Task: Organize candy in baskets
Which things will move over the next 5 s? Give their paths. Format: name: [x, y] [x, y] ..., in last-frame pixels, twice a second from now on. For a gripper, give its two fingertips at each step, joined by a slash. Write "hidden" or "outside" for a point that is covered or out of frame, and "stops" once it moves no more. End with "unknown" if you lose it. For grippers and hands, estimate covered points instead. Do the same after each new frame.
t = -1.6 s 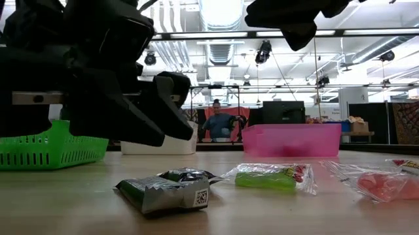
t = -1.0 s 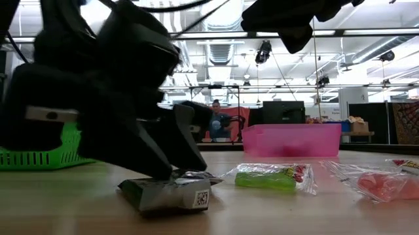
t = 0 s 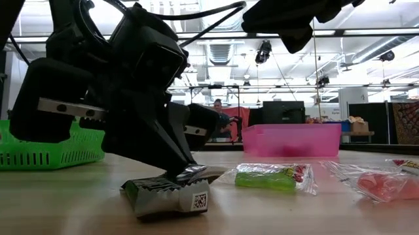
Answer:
small dark foil-wrapped candy: [196, 175] [145, 172] [94, 170] [88, 170] [88, 170] [94, 170] [126, 170] [134, 106] [75, 82] hidden hidden
robot's left gripper: [188, 169]/[187, 169] [199, 103]/[199, 103] [120, 76]/[120, 76] [103, 85]/[103, 85] [113, 148]/[86, 156] [109, 176]/[88, 183] [113, 171]/[113, 171] [127, 102]/[127, 102] [67, 74]/[67, 74] [67, 109]/[65, 110] [98, 77]/[91, 76]
robot's right gripper: [245, 24]/[244, 29] [245, 23]/[244, 28] [243, 18]/[242, 23] [243, 19]/[242, 24] [244, 18]/[243, 23] [248, 15]/[246, 20] [253, 9]/[251, 15] [258, 4]/[255, 11] [257, 4]/[255, 11] [255, 4]/[253, 11] [253, 15]/[252, 21]

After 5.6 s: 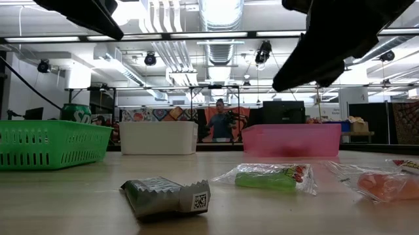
green candy in clear wrapper: [268, 178] [268, 178] [268, 178] [259, 174] [230, 148] [199, 103] [187, 97] [185, 119] hidden hidden hidden
robot's left gripper: [121, 36]/[114, 32] [119, 37]/[112, 32] [121, 37]/[114, 32] [129, 57]/[125, 55] [124, 67]/[119, 66] [90, 82]/[84, 83] [89, 45]/[85, 46] [96, 38]/[93, 38] [93, 36]/[89, 34] [105, 7]/[100, 1] outside
robot's right gripper: [276, 83]/[276, 87] [288, 105]/[286, 107] [276, 121]/[272, 128] [262, 174]/[260, 170] [246, 162]/[245, 162] [198, 105]/[198, 105] [188, 89]/[188, 89] [184, 88]/[190, 90] [178, 65]/[184, 69] [196, 20]/[197, 29] outside

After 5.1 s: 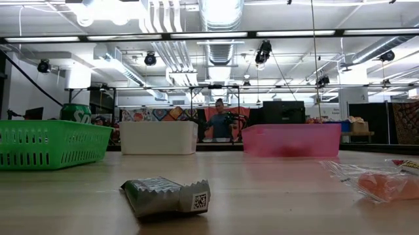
brown and silver chocolate bar: [166, 197] [166, 197] [166, 197] [166, 197] [166, 197] [166, 197] [177, 195] [149, 198] [132, 206] [128, 209] [132, 207]
robot's left gripper: outside outside [144, 24]/[111, 12] [160, 121]/[121, 117] [190, 150]/[129, 158] [194, 192]/[133, 204] [186, 208]/[150, 215] [161, 206]/[131, 208] [151, 138]/[138, 136] [117, 137]/[117, 137] [117, 182]/[117, 182]

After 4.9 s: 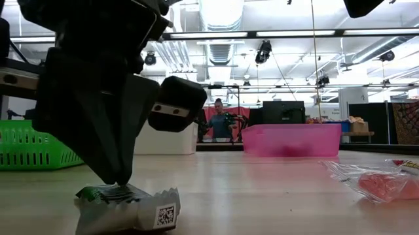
brown and silver chocolate bar: [128, 209] [151, 198] [175, 185] [175, 185] [174, 185] [175, 187] [198, 183] [211, 179] stops
robot's left gripper: [119, 178]/[119, 178] [140, 182]/[140, 182] [177, 133]/[177, 133] [193, 141]/[170, 146] [189, 185]/[139, 201] [179, 218]/[159, 225] [185, 199]/[185, 199] [216, 126]/[216, 126] [211, 69]/[211, 69] outside outside
robot's right gripper: outside outside outside outside outside outside outside outside outside [266, 43]/[263, 54] [223, 94]/[223, 98]

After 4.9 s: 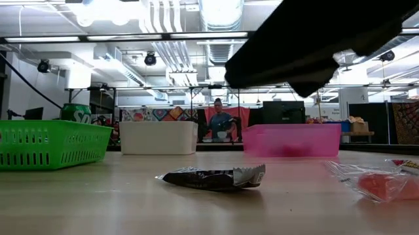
brown and silver chocolate bar: [213, 178] [202, 175] [211, 175] [213, 175] [211, 173] [211, 172] [211, 173] [213, 175] [207, 160] [187, 107] [174, 64]
robot's left gripper: outside outside [127, 66]/[127, 66] [178, 149]/[178, 149] [176, 179]/[176, 179] [172, 193]/[172, 193] [172, 194]/[172, 194] [172, 194]/[172, 194] [171, 173]/[171, 173] [145, 12]/[145, 12] outside
robot's right gripper: [232, 75]/[232, 80] [248, 178]/[248, 176] [266, 165]/[265, 164] [268, 138]/[267, 137] [239, 131]/[238, 131] [230, 146]/[225, 148] [235, 166]/[229, 163] [218, 184]/[216, 180] [217, 178]/[216, 177] [197, 107]/[199, 114] [171, 37]/[174, 54]

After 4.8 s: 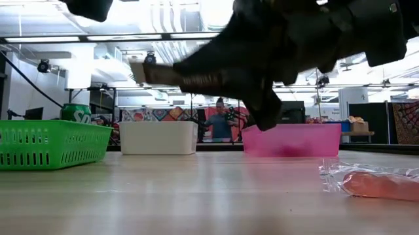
brown and silver chocolate bar: [175, 76] [172, 46] [168, 16] [121, 28] [72, 86] [52, 116] hidden hidden hidden hidden hidden
robot's left gripper: outside [145, 8]/[121, 1] [161, 22]/[154, 23] [121, 20]/[120, 19] [50, 81]/[49, 81] [45, 106]/[37, 111] [55, 73]/[43, 75] outside outside outside outside
robot's right gripper: [181, 77]/[185, 89] [161, 13]/[164, 32] [155, 1]/[158, 26] [160, 4]/[168, 50] [166, 15]/[177, 62] [168, 4]/[178, 53] outside/[204, 47] outside/[241, 23] outside/[312, 46] [384, 52]/[396, 116] [372, 76]/[384, 107]

